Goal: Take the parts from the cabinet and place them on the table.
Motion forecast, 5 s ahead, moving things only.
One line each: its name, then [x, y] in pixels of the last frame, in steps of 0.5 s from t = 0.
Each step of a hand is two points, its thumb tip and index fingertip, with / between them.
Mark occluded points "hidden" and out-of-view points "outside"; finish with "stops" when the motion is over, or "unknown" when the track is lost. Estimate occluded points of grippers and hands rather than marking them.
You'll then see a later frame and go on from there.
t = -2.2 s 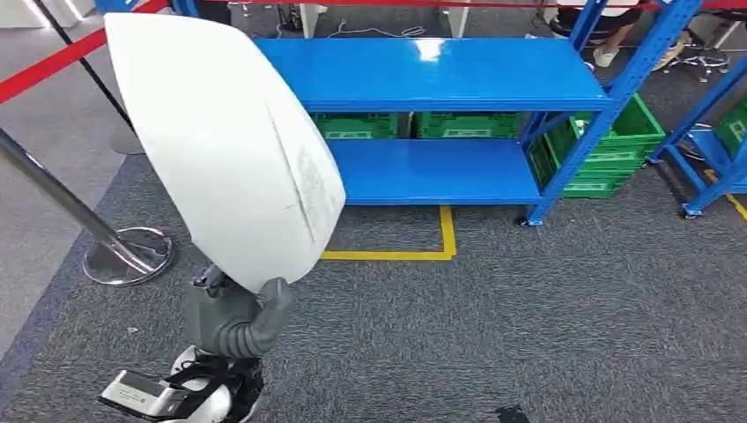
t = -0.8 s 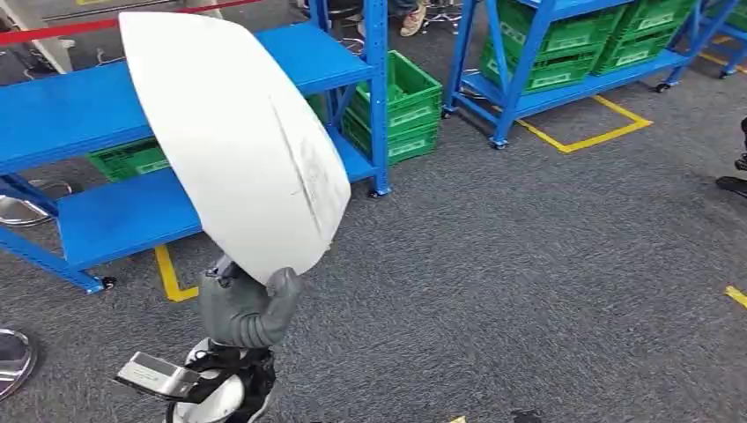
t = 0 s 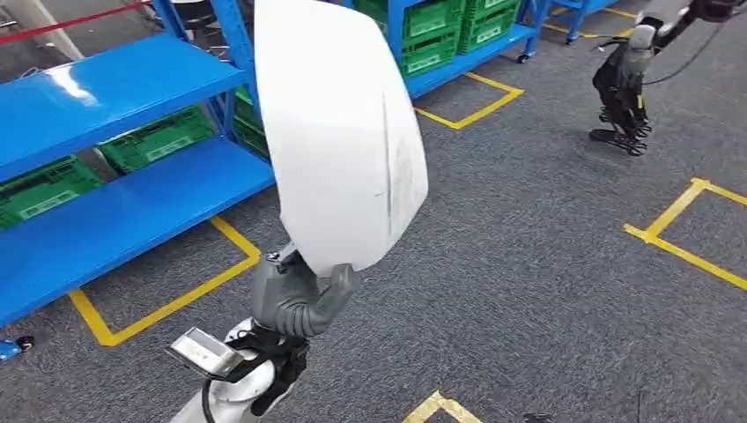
white side mirror cover: [338, 136] [329, 143] [329, 145] [329, 147] [333, 149] [338, 150] [342, 150] [333, 151] [344, 150] [348, 151] [350, 152]

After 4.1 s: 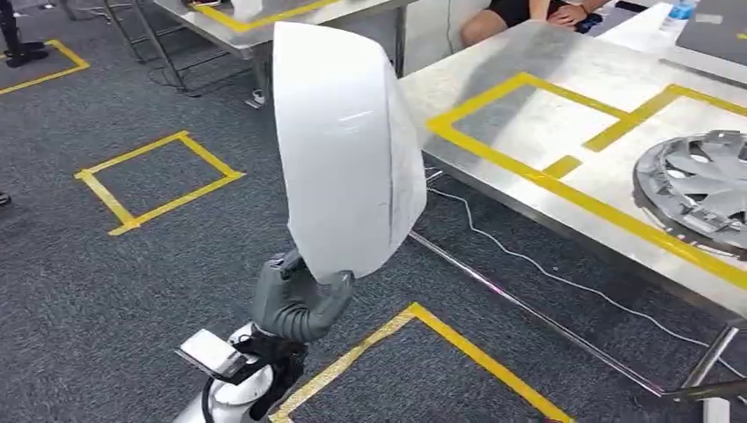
white side mirror cover: [347, 150] [348, 151] [350, 152] [350, 153] [347, 154] [349, 154] [349, 154] [346, 153] [342, 155] [336, 160] [330, 161]

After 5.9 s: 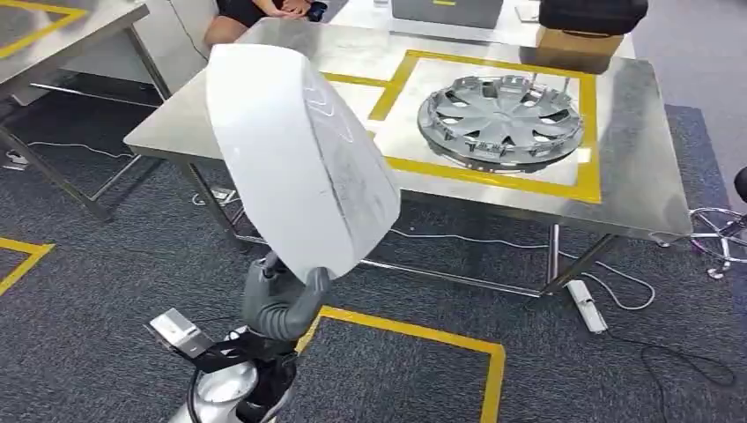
white side mirror cover: [300, 161] [309, 162] [321, 164] [340, 171] [317, 164] [321, 164] [309, 161] [309, 161] [306, 160] [334, 166] [322, 161]
left robot hand: [320, 271]/[291, 243] [323, 278]/[294, 249] [331, 287]/[301, 254] [337, 293]/[309, 259] [329, 283]/[299, 251] [328, 287]/[298, 255] [323, 285]/[293, 252] [322, 285]/[292, 252] [323, 283]/[292, 251] [334, 294]/[305, 259] [331, 289]/[300, 255]

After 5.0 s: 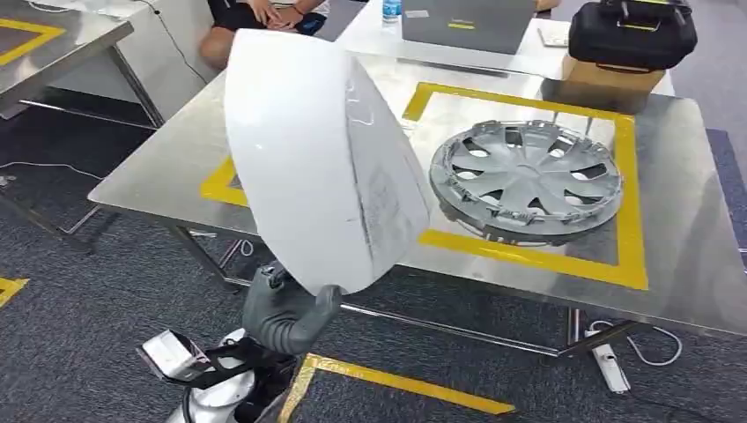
white side mirror cover: [322, 161] [338, 165] [328, 163] [325, 165] [387, 151] [490, 126] [481, 152] [323, 123] [309, 167] [313, 179] [327, 179]
left robot hand: [331, 289]/[300, 255] [337, 296]/[308, 261] [335, 290]/[304, 256] [332, 290]/[302, 257] [365, 270]/[337, 239] [420, 236]/[394, 206] [418, 200]/[412, 174] [288, 174]/[284, 152] [278, 207]/[272, 185] [287, 219]/[293, 192] [314, 206]/[317, 145]

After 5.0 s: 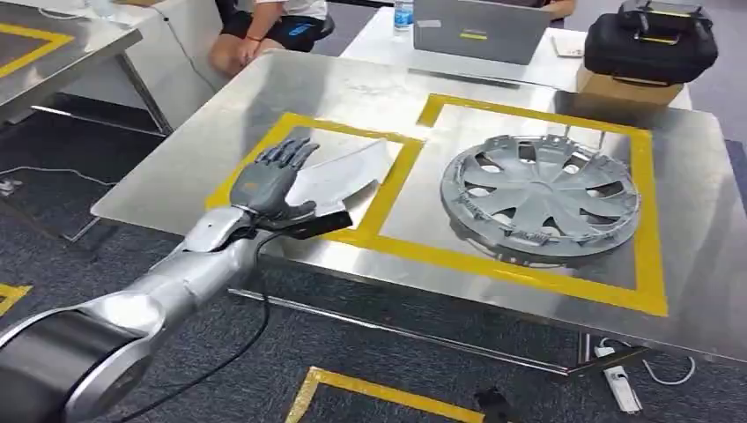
white side mirror cover: [327, 179] [315, 183] [327, 188] [313, 189] [310, 188] [309, 185] [328, 178] [319, 161] [330, 135] [343, 114] [344, 93]
left robot hand: [314, 206]/[317, 145] [323, 176]/[232, 103] [216, 261]/[163, 189] [196, 304]/[218, 211] [202, 329]/[256, 223] [215, 349]/[291, 233] [267, 353]/[309, 237] [315, 350]/[313, 233] [323, 346]/[317, 239] [320, 345]/[318, 235] [309, 347]/[315, 233]

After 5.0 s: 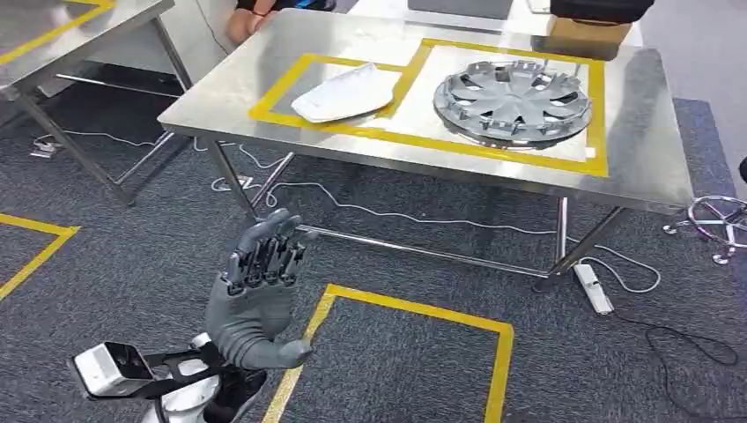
white side mirror cover: [344, 93] [348, 86] [341, 82] [361, 81] [417, 78] [514, 88] [594, 98] [690, 125] hidden hidden hidden
left robot hand: [309, 347]/[315, 233] [242, 345]/[289, 222] [180, 321]/[293, 226] [211, 327]/[293, 222] [210, 345]/[305, 222] [213, 349]/[308, 226] [215, 351]/[307, 229] [212, 351]/[307, 227] [213, 354]/[307, 228] stops

